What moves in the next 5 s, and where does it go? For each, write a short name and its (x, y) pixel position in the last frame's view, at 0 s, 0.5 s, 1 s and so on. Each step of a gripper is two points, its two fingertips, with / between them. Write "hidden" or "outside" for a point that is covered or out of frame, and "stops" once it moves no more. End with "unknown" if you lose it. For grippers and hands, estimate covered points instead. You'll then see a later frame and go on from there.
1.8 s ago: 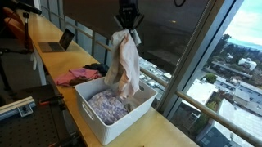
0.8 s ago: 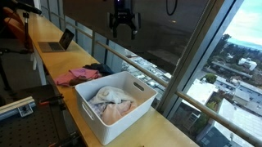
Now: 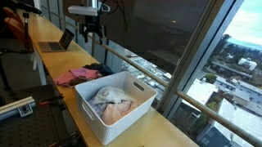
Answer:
gripper: (101, 45)/(87, 43) (91, 58)/(78, 56) (88, 65)/(76, 64) (89, 77)/(77, 76) (91, 83)/(80, 81) (89, 80)/(83, 79) (87, 65)/(87, 65) (89, 52)/(85, 51) (89, 58)/(78, 56) (91, 67)/(80, 64) (91, 77)/(80, 74)

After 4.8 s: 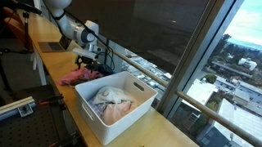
pink and white garment: (79, 76) (79, 77) (80, 77) (84, 75) (89, 62) (109, 52) (125, 53) (130, 63) (118, 94) (115, 100) (115, 100)
gripper: (91, 73)/(80, 70) (90, 82)/(79, 79) (87, 82)/(82, 80) (86, 74)/(84, 73) (90, 56)/(88, 56) (109, 40)/(106, 40) (128, 46)/(125, 45) (133, 56)/(130, 55) (133, 65)/(126, 61) (135, 63)/(121, 57) (123, 58)/(109, 52)

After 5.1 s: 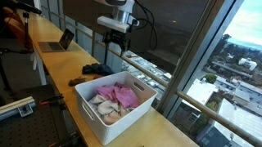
dark blue garment: (98, 70) (98, 70) (98, 70) (98, 70) (98, 70) (98, 70) (98, 70) (98, 70) (101, 68) (105, 65) (113, 59)
gripper: (121, 57)/(108, 52) (109, 54)/(97, 50) (108, 58)/(96, 55) (109, 63)/(99, 61) (109, 66)/(100, 63) (107, 70)/(97, 67) (103, 73)/(97, 71) (104, 72)/(103, 72) (108, 59)/(107, 59) (113, 49)/(113, 48) (125, 39)/(124, 39)

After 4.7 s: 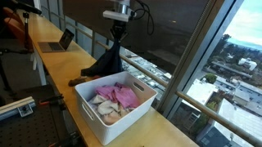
dark blue garment: (106, 63) (118, 56) (130, 42) (134, 44) (137, 44) (141, 47) (143, 49) (142, 50) (141, 56) (139, 64) (136, 70)
gripper: (118, 46)/(117, 46) (134, 25)/(133, 25) outside outside outside outside outside outside outside outside (148, 26)/(147, 25)

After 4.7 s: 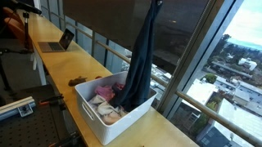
dark blue garment: (138, 67) (135, 72) (132, 78) (128, 82) (125, 88) (124, 91) (123, 93) (120, 97) (119, 98) stops
gripper: (155, 13)/(154, 13) (143, 32)/(142, 32) (137, 38)/(136, 37) (132, 46)/(131, 45) (126, 61)/(125, 60) (121, 70)/(120, 70) (120, 72)/(117, 71) (124, 69)/(113, 64) (123, 59)/(109, 54) (108, 57)/(95, 53) (92, 61)/(78, 58)

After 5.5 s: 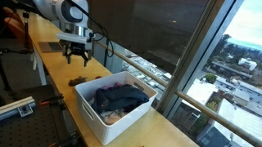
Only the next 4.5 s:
gripper: (85, 66)/(70, 64) (84, 71)/(70, 69) (88, 79)/(75, 75) (92, 83)/(80, 80) (94, 84)/(83, 80) (92, 83)/(88, 82) (90, 83)/(90, 82) (94, 82)/(90, 81) (101, 83)/(90, 79) (99, 88)/(88, 84)

